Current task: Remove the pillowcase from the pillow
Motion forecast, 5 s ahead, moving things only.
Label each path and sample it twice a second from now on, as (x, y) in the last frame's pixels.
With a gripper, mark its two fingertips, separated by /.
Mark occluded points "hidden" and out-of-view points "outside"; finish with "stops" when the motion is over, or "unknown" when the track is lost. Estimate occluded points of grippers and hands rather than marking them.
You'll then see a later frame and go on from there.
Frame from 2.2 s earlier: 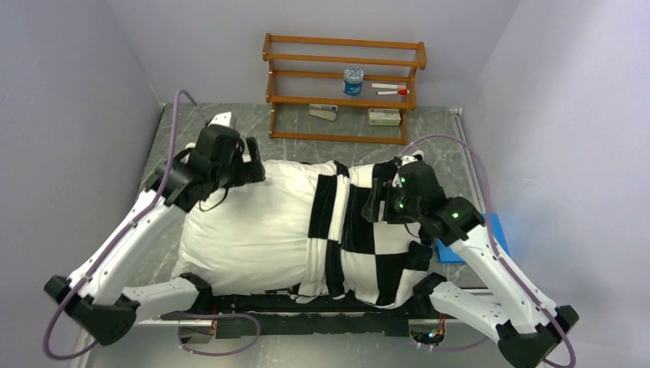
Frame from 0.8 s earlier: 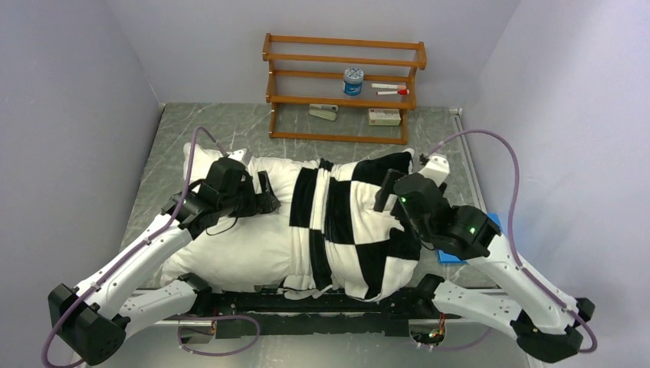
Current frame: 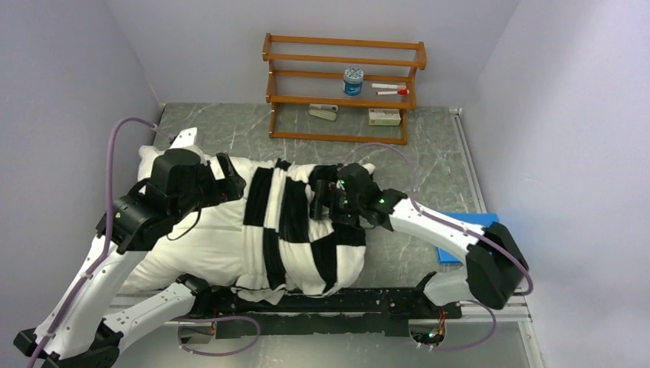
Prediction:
black-and-white checkered pillowcase: (304, 229) (305, 223) (307, 218) (308, 217) (306, 211) (308, 208) (308, 210) (309, 210) (311, 209) (320, 203) (320, 203)
robot's left gripper: (212, 188)/(245, 181) (215, 212)/(246, 204) (219, 217)/(248, 209) (219, 217)/(249, 209) (220, 215)/(247, 209) (223, 216)/(247, 211) (223, 217)/(248, 211) (222, 217)/(249, 211) (225, 217)/(247, 211) (233, 217)/(242, 215) (232, 218)/(257, 213)
robot's right gripper: (304, 217)/(327, 221) (322, 174)/(347, 176) (344, 239)/(358, 241) (341, 258)/(358, 264) (363, 224)/(364, 224) (359, 219)/(378, 220) (327, 267)/(347, 274) (279, 265)/(304, 268) (309, 247)/(309, 247) (313, 252)/(330, 253) (277, 258)/(300, 261)

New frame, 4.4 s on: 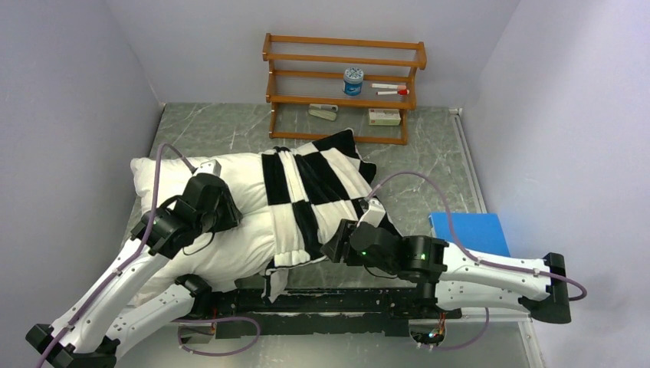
white pillow: (242, 216) (242, 216) (242, 216) (245, 216) (247, 216) (249, 217) (257, 221) (263, 224) (266, 226) (271, 227) (274, 227)
black-and-white checkered pillowcase: (320, 203) (320, 203) (320, 203) (333, 196) (332, 200) (336, 203) (338, 216) (337, 222) (339, 227) (349, 230) (355, 231)
robot's left gripper: (233, 217)/(241, 215) (232, 218)/(255, 213) (233, 218)/(260, 213) (238, 218)/(255, 214) (239, 219)/(256, 215) (238, 219)/(257, 215) (222, 205)/(252, 201) (241, 203)/(251, 202) (252, 208)/(253, 208) (252, 213)/(253, 213) (255, 213)/(256, 213)
robot's right gripper: (322, 249)/(337, 250) (277, 262)/(300, 264) (267, 257)/(290, 257) (323, 242)/(324, 242) (329, 226)/(352, 222) (306, 151)/(333, 149) (305, 215)/(309, 214) (311, 222)/(315, 221) (302, 150)/(329, 147) (302, 170)/(303, 170) (323, 164)/(336, 163)

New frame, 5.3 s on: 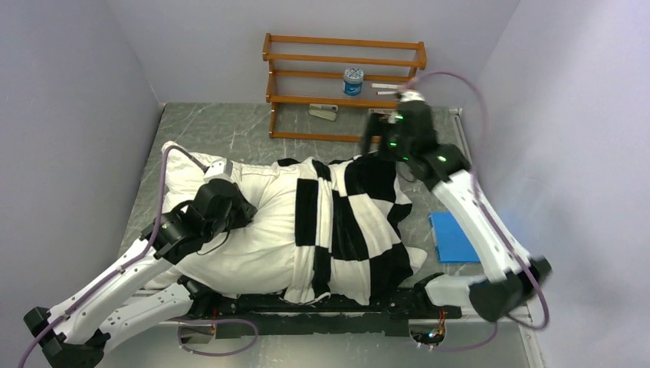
white pillow: (274, 227) (274, 227) (273, 223) (277, 220) (277, 219) stops
black-and-white checkered pillowcase: (353, 230) (353, 230) (355, 226) (356, 223) (355, 221) stops
robot's left gripper: (254, 211)/(255, 211) (253, 210)/(256, 209) (255, 194)/(283, 195) (265, 212)/(292, 211) (267, 209)/(293, 207) (262, 206)/(288, 203) (253, 205)/(276, 199) (253, 205)/(270, 201) (254, 202)/(265, 198) stops
robot's right gripper: (360, 143)/(388, 146) (382, 192)/(400, 204) (394, 173)/(394, 173) (415, 172)/(417, 174) (376, 194)/(385, 205) (412, 174)/(412, 174) (387, 185)/(395, 194) (370, 199)/(370, 199) (409, 184)/(409, 184) (361, 200)/(369, 205) (407, 194)/(408, 194)

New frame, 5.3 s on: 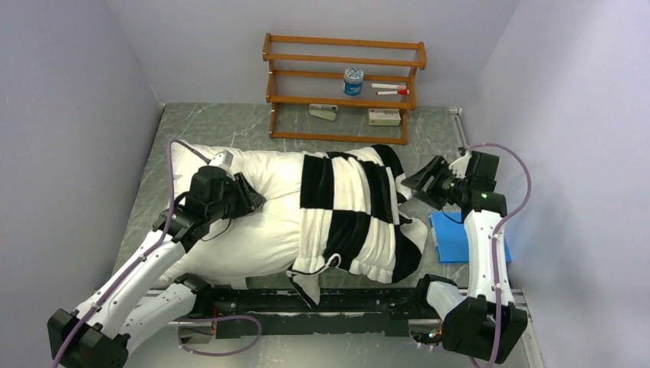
white pillow: (277, 215) (275, 215) (274, 215) (275, 209) (278, 196) (278, 193) (278, 193) (278, 192) (281, 190) (281, 193) (276, 198)
black-and-white checkered pillowcase: (356, 217) (356, 217) (356, 217) (356, 211) (353, 197) (352, 193) (352, 192) (353, 190) (366, 185) (365, 191) (365, 196)
robot's left gripper: (254, 203)/(263, 200) (250, 203)/(273, 197) (250, 208)/(274, 206) (259, 215)/(281, 214) (261, 230)/(282, 224) (267, 222)/(290, 213) (265, 222)/(288, 214) (258, 221)/(283, 215) (248, 224)/(274, 218) (243, 227)/(269, 222) (237, 228)/(263, 224)
robot's right gripper: (403, 181)/(414, 193) (367, 205)/(380, 213) (361, 237)/(372, 245) (319, 233)/(337, 237) (315, 193)/(332, 198) (336, 194)/(352, 200) (296, 228)/(314, 233) (317, 212)/(318, 213) (370, 209)/(370, 209) (346, 186)/(367, 186) (321, 158)/(340, 157)

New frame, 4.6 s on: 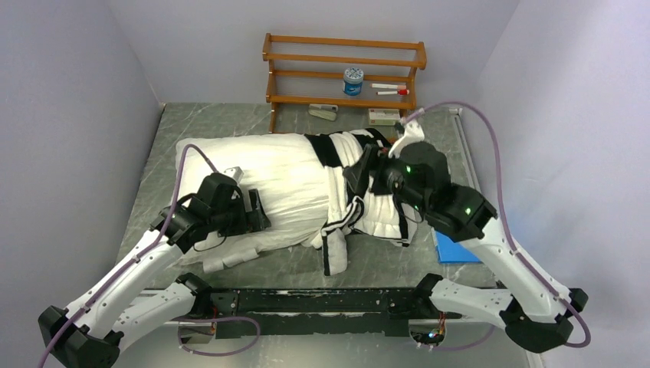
white pillow: (281, 193) (275, 198) (280, 210) (283, 221) (281, 227) stops
black-and-white checkered pillowcase: (365, 192) (365, 196) (363, 204) (360, 209) (359, 220) (365, 222) (366, 222) (367, 222) stops
robot's left gripper: (243, 227)/(269, 222) (237, 225)/(264, 221) (266, 168)/(293, 169) (285, 205)/(286, 205) (281, 215)/(282, 215) (280, 217)/(281, 216) (280, 217)/(281, 217) (283, 213)/(284, 213) (278, 210)/(279, 210) stops
robot's right gripper: (344, 171)/(368, 171) (321, 164)/(335, 164) (322, 223)/(328, 222) (327, 187)/(346, 185) (297, 158)/(321, 152) (343, 152)/(343, 152) (342, 147)/(363, 145) (351, 172)/(357, 171) (395, 157)/(395, 157) (384, 176)/(406, 179) (387, 218)/(387, 218)

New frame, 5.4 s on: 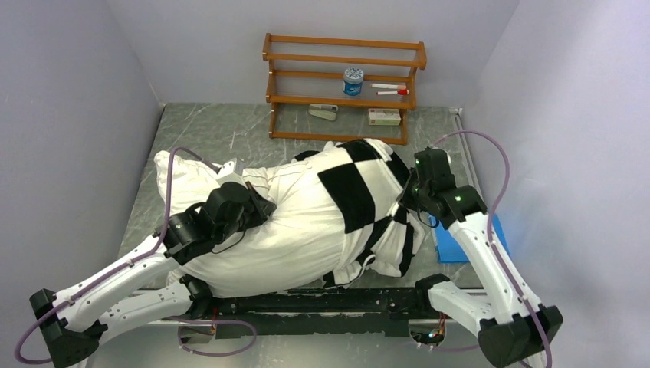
white pillow: (280, 223) (281, 222) (276, 214) (271, 204) (270, 203) (270, 203) (276, 199) (277, 197) (277, 197) (265, 205) (261, 207)
black-and-white checkered pillowcase: (373, 208) (372, 210) (368, 206) (364, 202) (364, 200) (364, 200) (374, 187) (376, 186) (376, 188) (361, 204) (357, 209)
robot's left gripper: (273, 208)/(274, 208) (271, 202)/(272, 201) (248, 172)/(277, 171) (273, 202)/(302, 214) (277, 212)/(301, 221) (277, 211)/(300, 219) (270, 204)/(289, 206) (272, 207)/(290, 209) (271, 212)/(289, 214) (269, 201)/(296, 205) (270, 207)/(293, 206)
robot's right gripper: (401, 198)/(402, 198) (380, 201)/(403, 206) (348, 225)/(367, 231) (328, 200)/(348, 206) (347, 203)/(367, 210) (328, 228)/(336, 235) (391, 202)/(391, 202) (379, 200)/(388, 202) (366, 160)/(392, 165) (318, 203)/(330, 203) (348, 185)/(373, 190)

